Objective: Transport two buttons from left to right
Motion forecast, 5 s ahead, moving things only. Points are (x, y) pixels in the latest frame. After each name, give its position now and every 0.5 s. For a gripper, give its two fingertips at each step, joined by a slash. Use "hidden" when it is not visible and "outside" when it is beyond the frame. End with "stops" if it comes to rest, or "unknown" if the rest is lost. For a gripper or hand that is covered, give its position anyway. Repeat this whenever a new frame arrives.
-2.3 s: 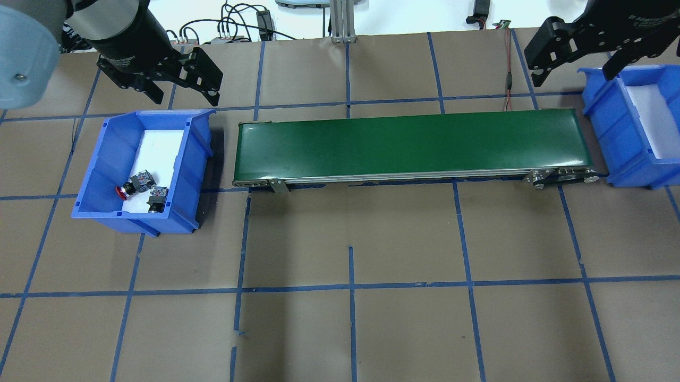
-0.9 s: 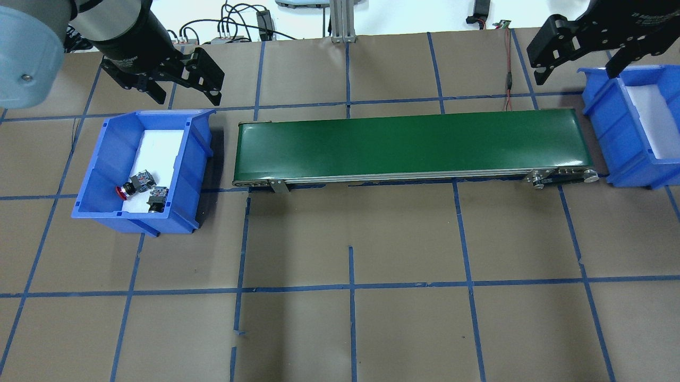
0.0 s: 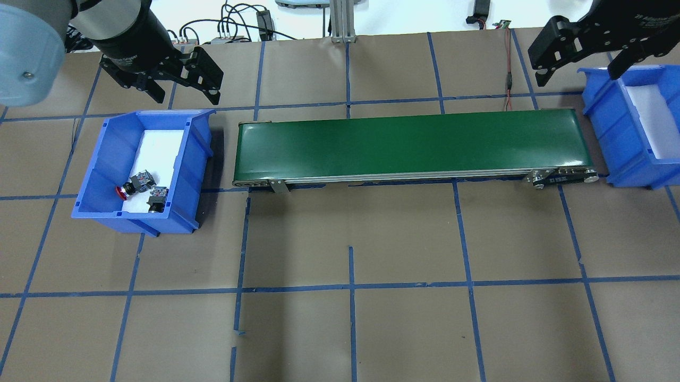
robot's left gripper: (165, 99)/(216, 100) (164, 101)/(215, 102) (163, 99)/(214, 100) (101, 98)/(147, 103) (58, 122)/(98, 125) (84, 131)/(122, 130) (103, 148)/(140, 146) (111, 174)/(148, 174) (118, 185)/(155, 184) (124, 189)/(159, 188) (138, 194)/(166, 192)
robot's right gripper: (541, 81)/(608, 74) (540, 83)/(607, 76) (533, 95)/(597, 89) (525, 98)/(584, 93) stops

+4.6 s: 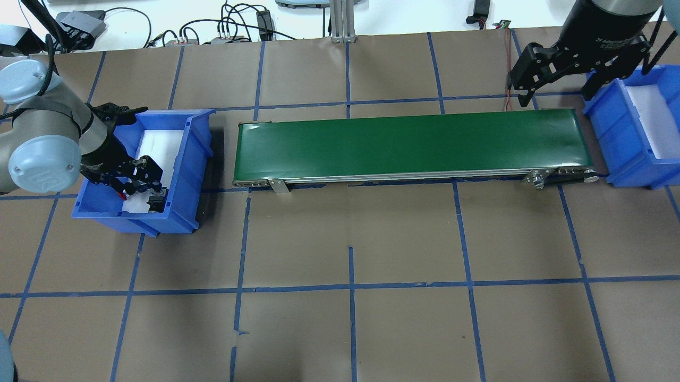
yellow push button: (157, 202) (157, 202) (157, 202) (157, 202) (157, 202) (157, 201) (151, 197) (137, 189) (139, 161) (160, 124) (231, 125)
robot's left gripper: (126, 190)/(160, 188) (139, 196)/(168, 194) (145, 200)/(168, 198) (147, 203)/(169, 200) (147, 202)/(169, 200) (150, 201)/(167, 200) (143, 194)/(159, 192) (131, 185)/(147, 183) (113, 157)/(131, 156) (151, 116)/(169, 115) (223, 118)/(240, 115)
robot's right gripper: (524, 102)/(582, 97) (523, 102)/(582, 96) (508, 102)/(566, 95) (503, 95)/(559, 87) (503, 94)/(560, 86) (504, 93)/(561, 85) (504, 94)/(561, 86) stops

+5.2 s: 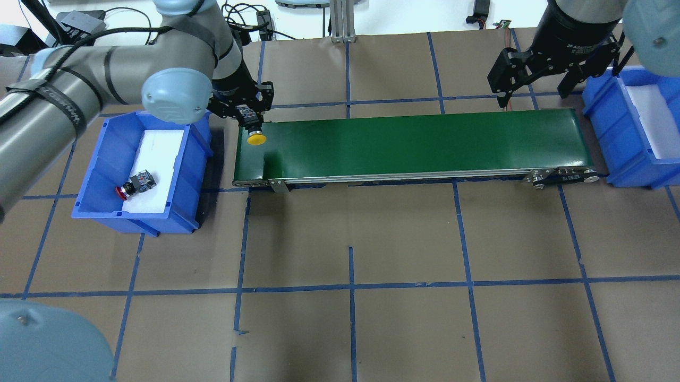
yellow push button: (253, 126) (276, 138) (285, 142) (292, 143) (298, 143) (304, 142) (310, 142) (316, 142) (322, 141) (328, 141) (335, 141)
robot's left gripper: (242, 122)/(259, 119) (263, 133)/(284, 129) (247, 129)/(286, 123) (194, 121)/(235, 121) (139, 119)/(179, 118) (127, 123)/(160, 135) (118, 135)/(142, 156) (130, 152)/(153, 175) (133, 159)/(155, 182) (131, 162)/(152, 186) (136, 169)/(156, 193)
robot's right gripper: (503, 102)/(559, 94) (502, 106)/(558, 98) (502, 106)/(558, 98) (505, 105)/(560, 97) (505, 106)/(561, 97) (505, 106)/(561, 97) (505, 107)/(559, 99) (504, 108)/(559, 99) (492, 108)/(545, 99) (443, 112)/(490, 99) (388, 129)/(428, 114)

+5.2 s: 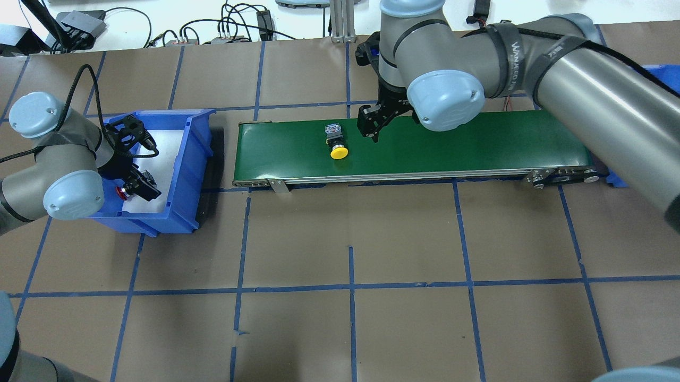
yellow push button: (337, 141) (342, 141) (348, 141) (354, 140) (359, 140) (363, 140) (381, 129) (419, 108) (537, 84) (641, 96) hidden
red push button: (135, 186) (133, 187) (132, 186) (129, 181) (129, 159) (128, 138) (140, 131) (164, 135) (206, 137) (247, 141) (265, 141)
robot's left gripper: (136, 170)/(157, 194) (134, 173)/(154, 196) (141, 176)/(151, 187) (139, 173)/(149, 183) (119, 148)/(130, 158) (125, 122)/(139, 129) (142, 121)/(158, 125) (167, 126)/(184, 127) (204, 128)/(222, 127) (244, 134)/(262, 132) (262, 134)/(279, 132)
robot's right gripper: (376, 138)/(415, 122) (365, 143)/(405, 129) (358, 139)/(399, 136) (347, 130)/(386, 127) (344, 135)/(382, 130) (349, 137)/(377, 132) (359, 134)/(374, 132) (405, 103)/(421, 99) (522, 77)/(541, 73) (630, 83)/(650, 81) outside

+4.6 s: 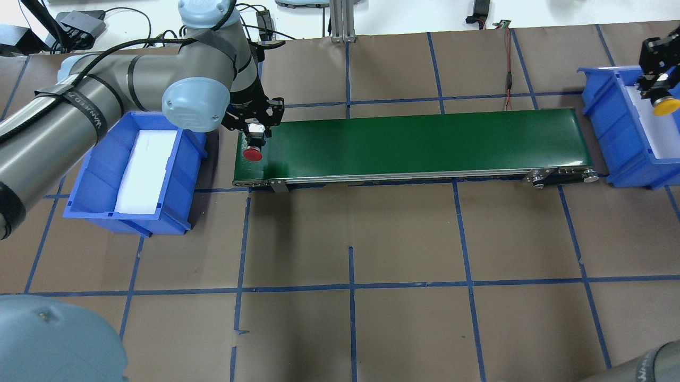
yellow push button: (660, 98) hidden (678, 104) (666, 106) (654, 109) (650, 114) stops
red push button: (254, 142) (268, 141) (275, 143) (282, 143) (288, 143) (295, 143) (301, 142) (307, 142) (314, 142) (320, 142) (326, 142)
robot's left gripper: (249, 135)/(267, 133) (263, 134)/(280, 131) (250, 132)/(286, 127) (202, 123)/(241, 124) (153, 123)/(191, 127) (123, 111)/(164, 119) (95, 114)/(141, 123) (97, 118)/(145, 127) (102, 120)/(150, 128) (111, 120)/(159, 127) (152, 119)/(201, 126)
robot's right gripper: (645, 86)/(666, 85) outside outside (666, 99)/outside (643, 104)/(660, 103) (637, 105)/(661, 103) (637, 100)/(671, 97) (649, 68)/outside (642, 22)/outside (575, 12)/outside (499, 22)/(551, 10)

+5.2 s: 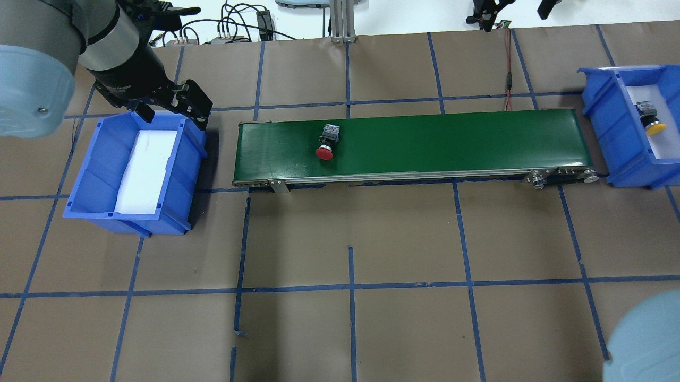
red push button: (328, 142) (334, 142) (341, 141) (347, 141) (354, 141) (360, 141) (366, 140) (370, 140) (380, 132) (443, 95) (573, 88)
robot's right gripper: (488, 28)/(539, 17) (443, 44)/(492, 35) (403, 72)/(447, 74) (393, 87)/(434, 94) (362, 111)/(401, 115) (352, 128)/(391, 131) (352, 133)/(389, 135) (357, 133)/(386, 135) (372, 127)/(388, 127) (431, 85)/(449, 84) (552, 69)/(571, 66)

